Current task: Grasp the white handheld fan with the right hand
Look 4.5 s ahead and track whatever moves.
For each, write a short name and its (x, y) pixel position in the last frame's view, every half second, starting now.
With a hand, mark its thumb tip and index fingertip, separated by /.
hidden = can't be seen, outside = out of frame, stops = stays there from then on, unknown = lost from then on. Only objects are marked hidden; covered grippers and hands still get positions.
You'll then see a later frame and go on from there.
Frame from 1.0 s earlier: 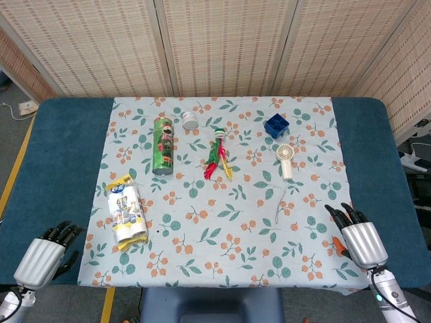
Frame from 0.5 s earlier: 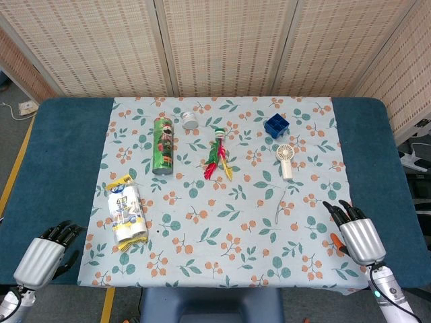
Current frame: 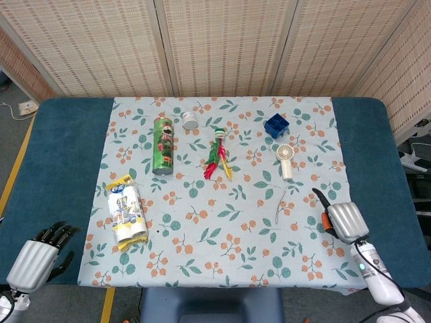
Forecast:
right robot hand: (323, 214)/(313, 189) (308, 190)/(302, 167) (301, 183)/(296, 161) (300, 182)/(295, 162) (297, 184)/(292, 163) stops

